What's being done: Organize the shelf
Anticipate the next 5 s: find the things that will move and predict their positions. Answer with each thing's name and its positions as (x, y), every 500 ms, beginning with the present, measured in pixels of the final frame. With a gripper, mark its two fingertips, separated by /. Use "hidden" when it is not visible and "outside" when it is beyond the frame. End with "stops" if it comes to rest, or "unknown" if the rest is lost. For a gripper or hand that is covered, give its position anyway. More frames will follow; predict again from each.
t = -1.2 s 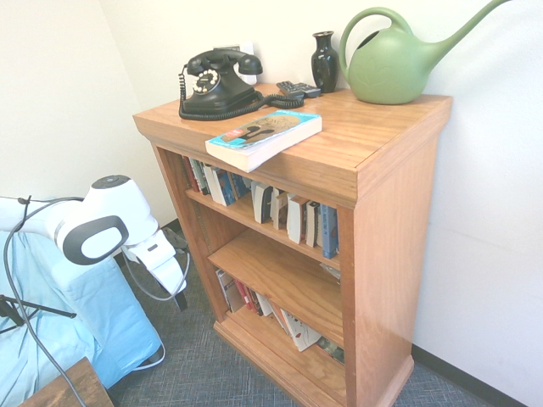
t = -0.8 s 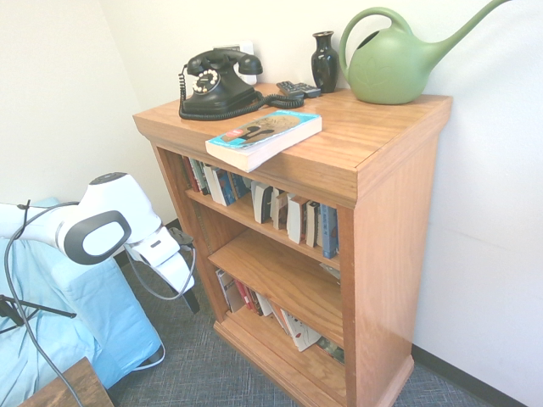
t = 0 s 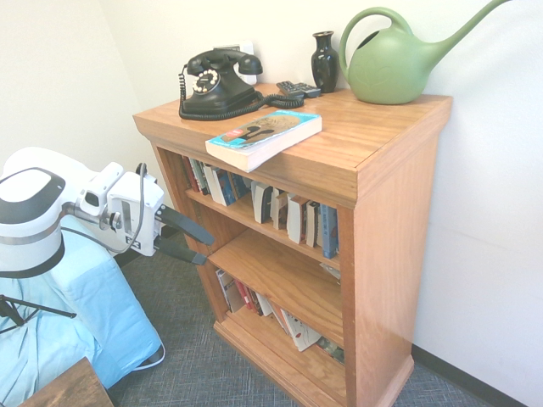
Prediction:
blue and gold paperback book: (264, 138) (264, 138) (264, 138) (264, 138) (264, 138) (264, 139) (264, 138) (261, 135) (246, 129) (188, 169) (160, 203)
gripper: (212, 248)/(204, 263) (211, 173)/(216, 206) (215, 154)/(222, 189) (228, 132)/(234, 166) (241, 132)/(246, 165) (246, 137)/(251, 170) (247, 145)/(249, 161) (247, 146)/(248, 152) (229, 141)/(230, 147) (172, 184)/(172, 186) (136, 224)/(136, 223)

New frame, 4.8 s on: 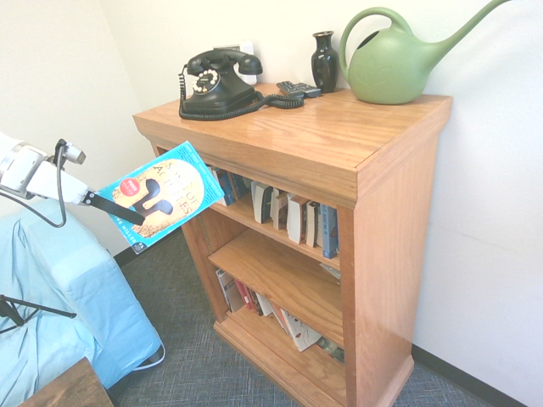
blue and gold paperback book: (161, 197) (159, 212) (172, 222) (189, 223) (201, 217) (210, 208) (216, 204) (221, 200) (226, 194) (228, 189) (228, 188)
gripper: (146, 215)/(146, 215) (137, 232)/(135, 231) (154, 236)/(151, 235) (176, 245)/(173, 243) (188, 232)/(185, 231) (198, 223)/(195, 222) (204, 215)/(202, 214) (214, 212)/(211, 212) (219, 205)/(216, 206) (223, 198)/(220, 198) (222, 198)/(219, 198)

